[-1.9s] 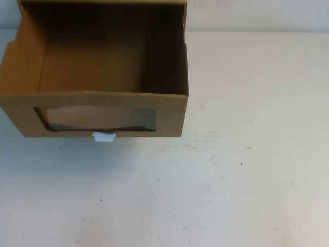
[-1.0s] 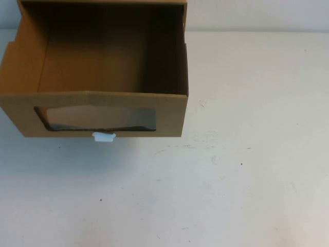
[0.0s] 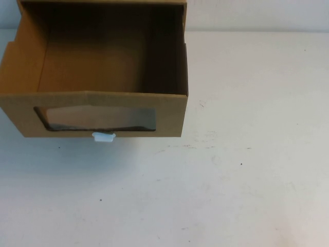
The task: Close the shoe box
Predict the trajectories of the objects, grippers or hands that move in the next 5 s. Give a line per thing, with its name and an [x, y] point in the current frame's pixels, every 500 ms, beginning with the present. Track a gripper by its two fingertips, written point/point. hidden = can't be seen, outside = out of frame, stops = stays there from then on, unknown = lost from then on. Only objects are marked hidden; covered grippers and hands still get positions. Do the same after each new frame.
brown cardboard shoe box drawer: [98, 75] [98, 75] [98, 75] [98, 75] [98, 75] [98, 75] [98, 75] [98, 74] [99, 68] [98, 64] [100, 58]
black robot gripper: outside outside outside outside outside [294, 179]/[293, 167] [191, 184]/[197, 162] [105, 153]/[111, 123] [81, 127]/[94, 106] [87, 127]/[99, 112] [94, 96]/[105, 81]

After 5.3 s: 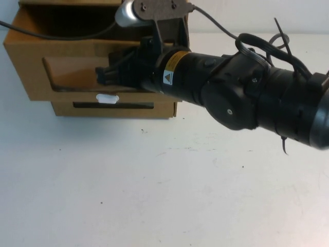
brown cardboard shoe box drawer: [100, 55] [104, 49] [106, 42] [107, 39] [105, 34] stops
black robot gripper: [98, 77]/[109, 62] [93, 47]/[105, 35] [95, 35]/[105, 25] [108, 39]/[117, 31] [155, 5]/[169, 8] outside outside [315, 213]/[322, 198] outside outside outside

